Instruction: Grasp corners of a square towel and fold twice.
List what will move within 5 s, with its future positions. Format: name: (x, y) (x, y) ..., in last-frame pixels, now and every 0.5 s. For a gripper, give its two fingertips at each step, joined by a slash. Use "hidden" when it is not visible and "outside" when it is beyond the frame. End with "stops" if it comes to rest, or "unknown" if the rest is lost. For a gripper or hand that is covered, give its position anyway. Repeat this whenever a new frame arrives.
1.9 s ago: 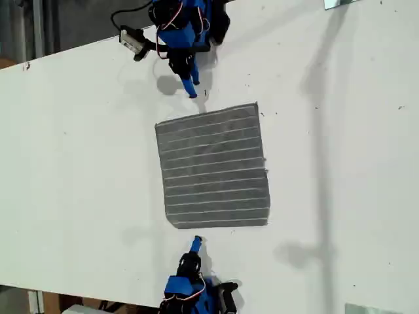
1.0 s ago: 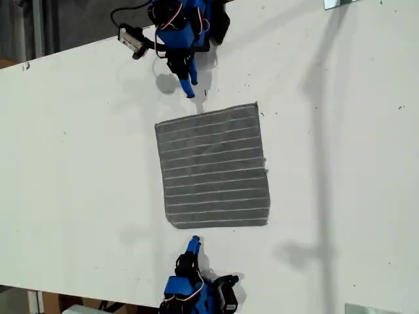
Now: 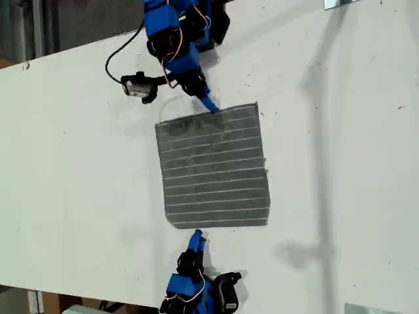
gray striped towel: (213, 169) (213, 169) (213, 169) (212, 169) (212, 169) (212, 169) (212, 169) (213, 169) (216, 170) (221, 171) (216, 172)
robot's left gripper: (204, 236)/(202, 232) (202, 240)/(199, 235) (202, 240)/(200, 235) (202, 240)/(200, 235) (210, 241)/(209, 236) (227, 226)/(230, 216) (250, 228)/(254, 217) (261, 218)/(264, 208) (268, 211)/(268, 211) (269, 206)/(269, 206) (251, 209)/(251, 209)
robot's right gripper: (207, 99)/(203, 84) (228, 92)/(217, 75) (244, 101)/(232, 84) (240, 111)/(228, 96) (244, 117)/(244, 117) (246, 115)/(246, 115) (246, 115)/(246, 115) (247, 115)/(246, 115) (247, 116)/(247, 116) (248, 113)/(248, 113) (230, 121)/(229, 121)

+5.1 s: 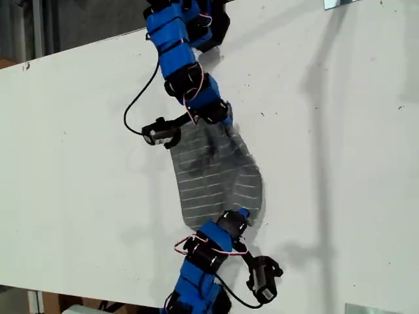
gray striped towel: (215, 173) (198, 175) (186, 179) (183, 178) (187, 177) (188, 177) (188, 177) (184, 168) (178, 148) (179, 126) (179, 122)
robot's left gripper: (247, 211)/(247, 211) (203, 223)/(203, 222) (179, 227)/(179, 227) (178, 227)/(178, 227) (193, 229)/(193, 229) (197, 230)/(198, 218) (191, 235)/(191, 225) (199, 249)/(196, 241) (205, 247)/(202, 239) (209, 243)/(207, 235) (204, 242)/(202, 234)
robot's right gripper: (225, 123)/(224, 123) (189, 132)/(189, 132) (160, 139)/(160, 139) (161, 136)/(161, 136) (178, 131)/(178, 131) (182, 130)/(176, 117) (175, 124)/(167, 104) (174, 120)/(167, 102) (176, 97)/(176, 96) (180, 80)/(180, 80) (170, 89)/(170, 88)

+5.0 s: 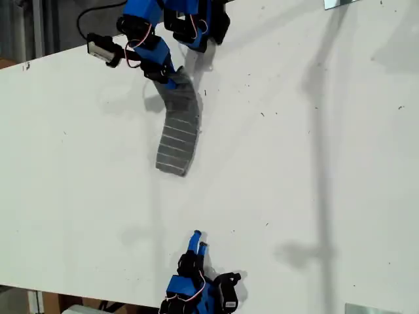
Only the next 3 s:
gray striped towel: (179, 122) (177, 139) (177, 142) (178, 145) stops
robot's left gripper: (204, 242)/(202, 234) (191, 242)/(189, 234) (191, 242)/(190, 235) (191, 242)/(189, 235) (191, 242)/(189, 235) (191, 242)/(189, 236) (198, 241)/(198, 240)
robot's right gripper: (170, 89)/(170, 88) (155, 129)/(155, 128) (169, 149)/(169, 148) (169, 157)/(168, 156) (161, 158)/(157, 143) (178, 117)/(177, 100) (199, 91)/(200, 84)

